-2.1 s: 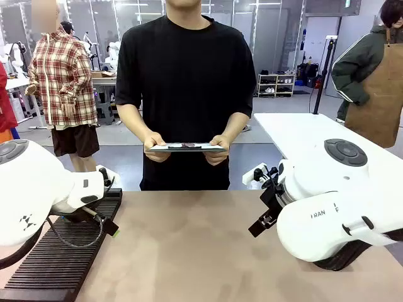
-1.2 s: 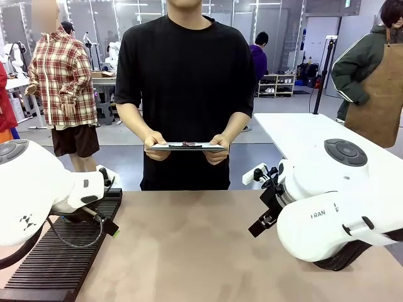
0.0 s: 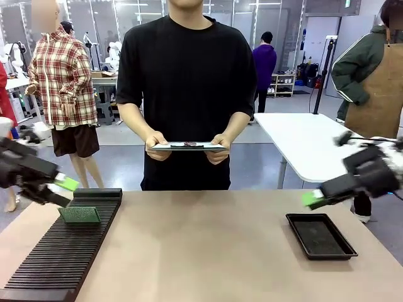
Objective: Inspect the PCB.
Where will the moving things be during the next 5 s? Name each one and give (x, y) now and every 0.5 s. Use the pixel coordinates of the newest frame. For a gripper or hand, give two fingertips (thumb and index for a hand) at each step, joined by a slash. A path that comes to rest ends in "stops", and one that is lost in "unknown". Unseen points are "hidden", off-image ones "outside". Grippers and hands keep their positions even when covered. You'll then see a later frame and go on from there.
pink pen: (190, 143) (189, 143) (188, 141) (189, 142) (189, 141) (189, 140) (190, 137) (191, 135) (190, 137) (189, 139) (188, 142)
hand on the left: (166, 143)/(172, 152) (166, 144)/(173, 151) (166, 145)/(176, 149) (167, 145)/(176, 150) (167, 145)/(176, 149) (167, 143)/(176, 148) (168, 140)/(177, 146) (169, 139)/(179, 144) (168, 140)/(178, 146) (167, 142)/(176, 148) (166, 144)/(175, 150)
hand on the right: (212, 143)/(204, 152) (212, 142)/(204, 150) (212, 141)/(201, 148) (212, 141)/(202, 149) (212, 141)/(203, 149) (212, 140)/(202, 147) (213, 138)/(203, 145) (214, 136)/(204, 143) (213, 137)/(204, 144) (213, 139)/(204, 147) (212, 141)/(204, 149)
robot's left gripper: (78, 190)/(71, 203) outside outside outside outside outside (14, 158)/(2, 146) (39, 174)/(35, 151) (42, 174)/(38, 151) (41, 190)/(48, 165) (48, 203)/(60, 179)
robot's right gripper: (307, 207)/(300, 202) (379, 214)/(393, 196) outside outside stops

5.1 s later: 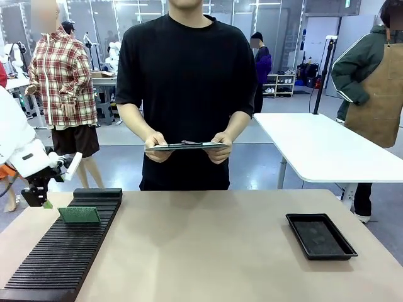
green circuit board: (79, 215) (79, 215) (79, 215) (79, 215) (80, 215) (80, 205) (85, 191) (92, 178) (102, 174) (113, 170) (122, 167)
robot's left gripper: (49, 206)/(62, 183) (56, 217)/(68, 193) (64, 217)/(69, 207) (67, 216)/(67, 216) (67, 216)/(67, 216) (67, 209)/(67, 208) (58, 198)/(58, 197) (88, 188)/(88, 188) (108, 178)/(108, 179) (110, 172)/(110, 172) (122, 175)/(122, 176)

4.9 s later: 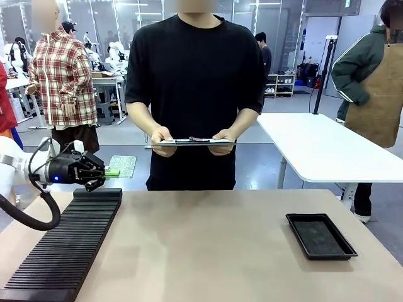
green circuit board: (121, 167) (125, 167) (124, 167) (124, 167) (124, 167) (124, 167) (126, 166) (133, 157) (141, 145) (154, 120) (168, 107)
clipboard with paper: (191, 142) (193, 146) (194, 145) (200, 137) (207, 141) (200, 140) (200, 142) (200, 147) (199, 155) (193, 152) (191, 150)
pink pen: (195, 139) (195, 144) (196, 142) (201, 133) (208, 137) (200, 136) (200, 138) (201, 144) (200, 154) (195, 151) (193, 149)
hand on the left: (171, 140)/(177, 147) (171, 144)/(177, 152) (169, 143)/(177, 152) (148, 141)/(161, 151) (120, 151)/(132, 158) (123, 159)/(127, 161) (124, 158)/(128, 160) (132, 149)/(132, 153) (143, 136)/(139, 142) (152, 113)/(151, 119) (160, 102)/(162, 107)
hand on the right: (213, 137)/(208, 147) (215, 139)/(211, 152) (218, 140)/(213, 150) (223, 135)/(214, 142) (224, 136)/(218, 146) (216, 131)/(212, 142) (213, 133)/(210, 145) (215, 137)/(213, 149) (218, 143)/(219, 154) (216, 142)/(216, 155) (215, 141)/(215, 154)
robot's left gripper: (120, 174)/(120, 175) (123, 174)/(124, 175) (123, 174)/(123, 175) (123, 174)/(123, 175) (123, 174)/(123, 175) (123, 174)/(123, 175) (121, 168)/(123, 181) (118, 162)/(120, 184) stops

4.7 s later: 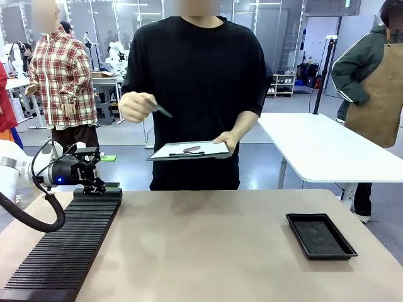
green circuit board: (160, 109) (173, 106) (186, 103) (197, 103) (198, 101) (200, 99) (209, 98) (232, 112) (228, 128) (215, 137) (216, 138)
clipboard with paper: (190, 150) (192, 150) (194, 149) (195, 148) (196, 145) (198, 143) (206, 146) (218, 146) (218, 147) (211, 149) (211, 150)
pink pen: (192, 149) (194, 149) (196, 149) (197, 148) (198, 144) (200, 142) (208, 145) (220, 144) (219, 145) (212, 147) (212, 148)
hand on the left: (155, 103)/(156, 108) (164, 101)/(167, 106) (173, 99)/(177, 103) (182, 99)/(187, 98) (184, 99)/(188, 96) (186, 99)/(189, 97) (195, 98)/(197, 104) (217, 108)/(222, 114) (223, 125)/(230, 128) (213, 135)/(221, 137) (210, 135)/(220, 137)
hand on the right: (214, 141)/(214, 154) (215, 141)/(215, 153) (216, 140)/(217, 152) (217, 140)/(218, 151) (217, 138)/(216, 151) (219, 137)/(216, 151) (225, 139)/(224, 152) (234, 139)/(229, 152) (230, 140)/(224, 152) (226, 143)/(221, 155) (228, 144)/(224, 156)
robot's left gripper: (116, 161)/(120, 184) (116, 161)/(120, 184) (92, 156)/(98, 182) outside/(15, 205) outside outside stops

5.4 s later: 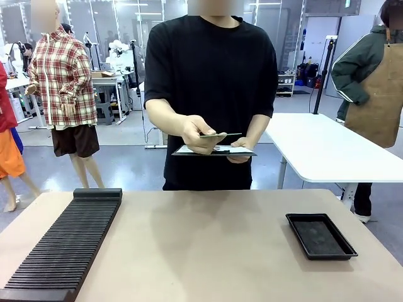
green circuit board: (220, 135) (224, 133) (227, 128) (230, 128) (233, 129) (235, 130) stops
clipboard with paper: (214, 150) (218, 151) (222, 149) (222, 149) (223, 150) (225, 151) (226, 152) (227, 153) (229, 154) (227, 153) (224, 152)
pink pen: (216, 148) (219, 149) (223, 148) (223, 148) (223, 149) (226, 150) (227, 152) (227, 153) (229, 154) (227, 153) (225, 152)
hand on the left: (215, 133)/(226, 135) (217, 130)/(229, 133) (221, 127)/(232, 131) (223, 127)/(234, 131) (226, 127)/(237, 131) (228, 129)/(238, 133) (227, 130)/(238, 134) (227, 130)/(236, 135) (227, 130)/(232, 137) stops
hand on the right: (232, 145)/(227, 157) (234, 144)/(230, 157) (237, 143)/(232, 156) (237, 143)/(232, 156) (237, 144)/(233, 157) (238, 145)/(234, 158) (239, 145)/(235, 160) (240, 146)/(237, 160) (241, 147)/(238, 160) (239, 146)/(236, 160) (237, 145)/(235, 159)
robot's right gripper: outside outside outside (342, 121)/(338, 71) (278, 130)/(271, 83) (240, 147)/(232, 103) (223, 130)/(222, 124) (224, 136)/(223, 131) (223, 136)/(223, 135) stops

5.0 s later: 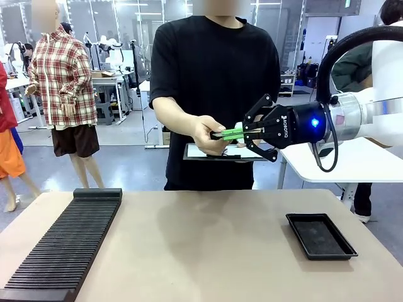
green circuit board: (237, 133) (237, 133) (237, 133) (253, 146) (291, 179) (316, 198) (323, 201) (334, 205) (322, 212) (317, 216) (313, 218)
clipboard with paper: (224, 152) (221, 154) (216, 157) (218, 157) (218, 152) (211, 146) (207, 142) (197, 130) (203, 138) stops
pink pen: (225, 152) (221, 154) (217, 157) (219, 157) (218, 150) (203, 135) (189, 117) (200, 111) (191, 118) stops
hand on the left: (225, 128)/(231, 140) (210, 124)/(217, 133) (203, 116)/(214, 133) (207, 121)/(215, 136) (210, 132)/(217, 140) (199, 131)/(208, 134) (182, 113)/(191, 117) (199, 113)/(205, 113) (191, 115)/(194, 117) stops
hand on the right: (237, 145)/(235, 159) (234, 146)/(233, 159) (229, 147)/(232, 159) (232, 147)/(234, 159) (237, 144)/(234, 154) (237, 139)/(228, 147) (238, 135)/(224, 145) (230, 126)/(212, 135) (224, 133)/(216, 141) (221, 133)/(214, 141) (220, 133)/(212, 140)
robot's right gripper: (223, 136)/(223, 135) (223, 136)/(223, 135) (223, 136)/(223, 135) (237, 151)/(236, 150) (285, 193)/(284, 192) (319, 218)/(318, 218) (319, 219)/(318, 219) (337, 225)/(336, 225) (324, 231)/(323, 230) (316, 232)/(315, 232) (313, 233)/(312, 233)

